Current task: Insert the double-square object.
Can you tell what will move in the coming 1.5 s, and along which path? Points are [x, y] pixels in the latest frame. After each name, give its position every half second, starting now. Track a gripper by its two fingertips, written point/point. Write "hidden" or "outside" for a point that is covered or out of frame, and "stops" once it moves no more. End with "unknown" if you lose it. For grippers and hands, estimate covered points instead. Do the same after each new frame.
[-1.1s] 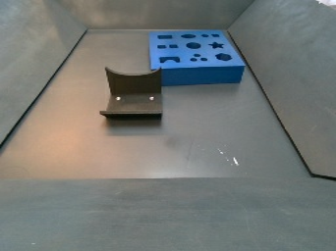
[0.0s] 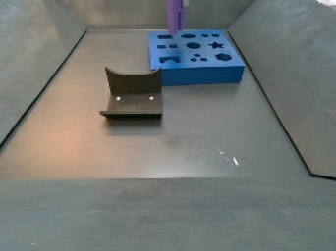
purple double-square peg: [176, 10] [174, 14] [169, 25] [168, 27]
robot gripper: [186, 6]/[176, 3] [183, 11]/[175, 7] [177, 21]/[174, 17] [176, 24]/[174, 20]

